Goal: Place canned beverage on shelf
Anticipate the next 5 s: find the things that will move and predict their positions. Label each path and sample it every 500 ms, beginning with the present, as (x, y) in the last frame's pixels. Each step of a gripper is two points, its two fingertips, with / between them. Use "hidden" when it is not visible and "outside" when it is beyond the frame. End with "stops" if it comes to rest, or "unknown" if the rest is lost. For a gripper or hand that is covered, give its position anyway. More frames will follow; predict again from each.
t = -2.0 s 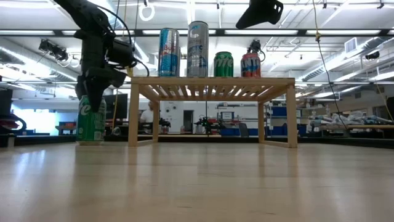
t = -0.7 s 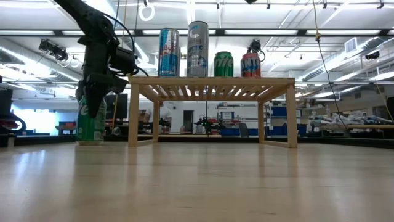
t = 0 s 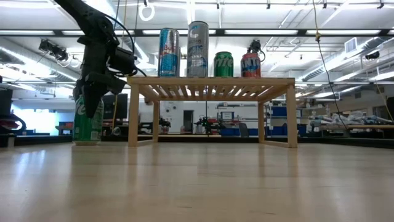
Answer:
green Sprite can: (88, 120) (88, 120) (88, 118) (86, 108) (86, 89) (86, 69) (102, 47) (129, 47) (148, 45) (154, 42) (159, 39)
robot's left gripper: (84, 119)/(90, 116) (84, 119)/(91, 116) (85, 119)/(91, 117) (82, 109)/(87, 105) (78, 87)/(84, 81) (69, 74)/(78, 64) (92, 58)/(109, 35) (117, 58)/(139, 33) (136, 58)/(158, 29) (150, 52)/(170, 20) (148, 54)/(169, 22)
robot's right gripper: outside outside outside outside outside outside/(199, 4) (202, 3)/(207, 29) outside/(193, 20) (153, 27)/(168, 44) (141, 39)/(159, 58) (144, 41)/(159, 58)

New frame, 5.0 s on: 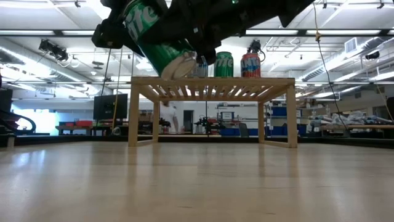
green Sprite can: (159, 39) (160, 39) (161, 39) (162, 42) (170, 47) (187, 56) (205, 65) (223, 33) (254, 0) hidden hidden
robot's left gripper: (148, 54)/(169, 22) (149, 54)/(170, 21) (150, 54)/(170, 21) (148, 55)/(169, 23) (153, 59)/(171, 30) (150, 61)/(173, 24) (155, 60)/(176, 24) (148, 59)/(164, 24) (135, 48)/(147, 18) (126, 37)/(134, 5) (126, 37)/(135, 5)
robot's right gripper: (144, 41)/(159, 58) (145, 42)/(160, 59) (146, 44)/(162, 59) (146, 45)/(162, 60) (149, 49)/(165, 62) (153, 56)/(171, 69) (178, 79)/(197, 86) (209, 47)/(225, 56) outside outside outside

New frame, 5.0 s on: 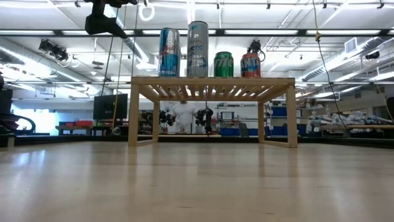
green Sprite can: hidden (279, 9) (264, 23) (242, 44) (232, 53) (232, 54) (234, 54) (234, 53) (234, 52) (234, 55) (234, 55)
robot's right gripper: outside outside/(281, 2) (252, 13)/(253, 26) (232, 41)/(236, 52) (219, 54)/(226, 63) (219, 55)/(227, 64) (219, 53)/(227, 64) (228, 35)/(235, 48) (238, 22)/(243, 38) (233, 43)/(242, 55) (241, 30)/(247, 44)

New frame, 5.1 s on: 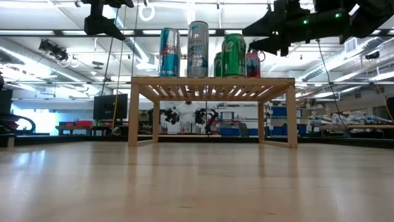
robot's left gripper: (123, 39)/(132, 8) (123, 39)/(132, 9) (123, 39)/(132, 9) (123, 39)/(132, 9) (121, 40)/(130, 10) (121, 40)/(130, 10) (116, 40)/(123, 8) (117, 39)/(124, 6) (119, 37)/(129, 3) (133, 26)/outside (134, 27)/outside
robot's right gripper: (242, 31)/(249, 44) (246, 5)/(245, 27) (244, 31)/(257, 42) (230, 40)/(248, 48) (222, 49)/(243, 53) (223, 49)/(239, 53) (221, 38)/(232, 45) (222, 41)/(227, 49) (227, 42)/(227, 49) (232, 44)/(229, 51) (232, 39)/(228, 46)

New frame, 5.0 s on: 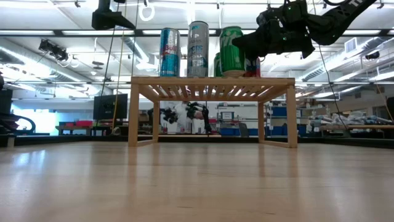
robot's left gripper: (134, 27)/outside (134, 28)/outside (134, 28)/outside (134, 28)/outside (134, 28)/outside (134, 28)/outside (136, 26)/outside (145, 18)/outside (150, 12)/outside outside outside
robot's right gripper: (232, 39)/(228, 47) (228, 38)/(225, 46) (224, 47)/(222, 55) (226, 48)/(223, 58) (227, 46)/(224, 56) (233, 30)/(230, 41) outside/(245, 17) outside outside outside outside

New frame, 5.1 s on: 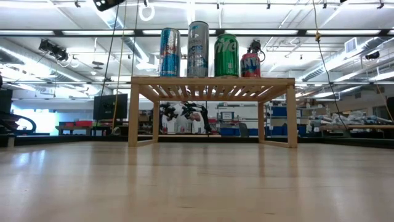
robot's left gripper: outside (52, 8)/outside outside outside outside outside outside outside outside outside outside

